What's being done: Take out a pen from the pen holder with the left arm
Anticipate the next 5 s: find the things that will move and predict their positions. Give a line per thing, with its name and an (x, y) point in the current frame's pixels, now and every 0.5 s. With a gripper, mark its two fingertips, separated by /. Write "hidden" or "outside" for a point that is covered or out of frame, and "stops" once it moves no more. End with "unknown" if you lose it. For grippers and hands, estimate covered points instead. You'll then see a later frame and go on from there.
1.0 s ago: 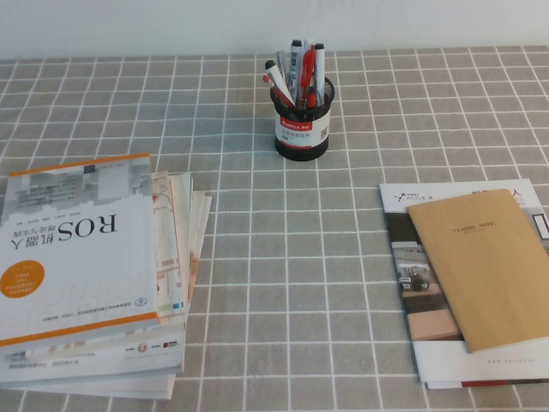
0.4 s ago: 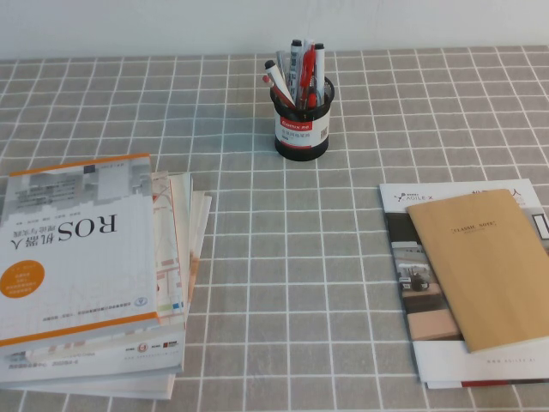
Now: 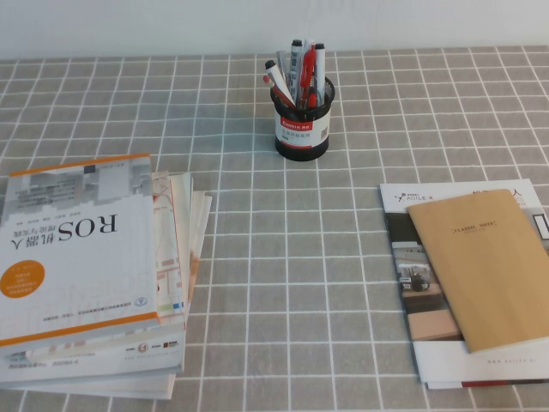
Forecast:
red and black pencil: (289, 112) (289, 112) (289, 112) (289, 112) (289, 112) (289, 112) (289, 112) (289, 112) (291, 112) (298, 97) (295, 66)
black robot gripper: outside outside outside outside (125, 126)/(168, 142) (183, 101)/(216, 121) (255, 71)/(275, 93) (265, 79)/(304, 83) (271, 86)/(307, 90) (287, 70)/(296, 72) (283, 22)/(294, 25)

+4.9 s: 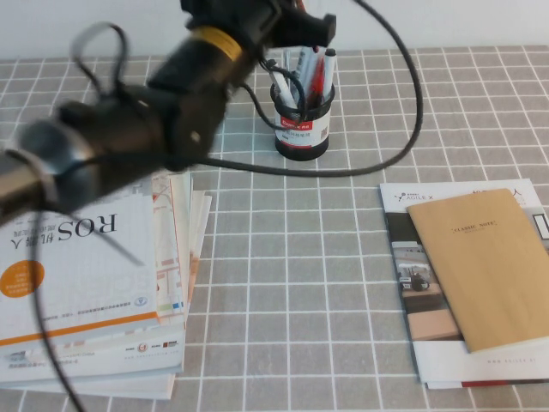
red and black pencil: (302, 46) (268, 145) (234, 245) (229, 258) (237, 264) stops
black robot gripper: (288, 5)/(298, 9) (263, 90)/(274, 92) (237, 174)/(249, 175) (233, 196)/(246, 196) (224, 201)/(248, 196) (184, 113)/(201, 113) (140, 204)/(153, 207) (80, 309)/(94, 314) (52, 318)/(65, 323) outside outside

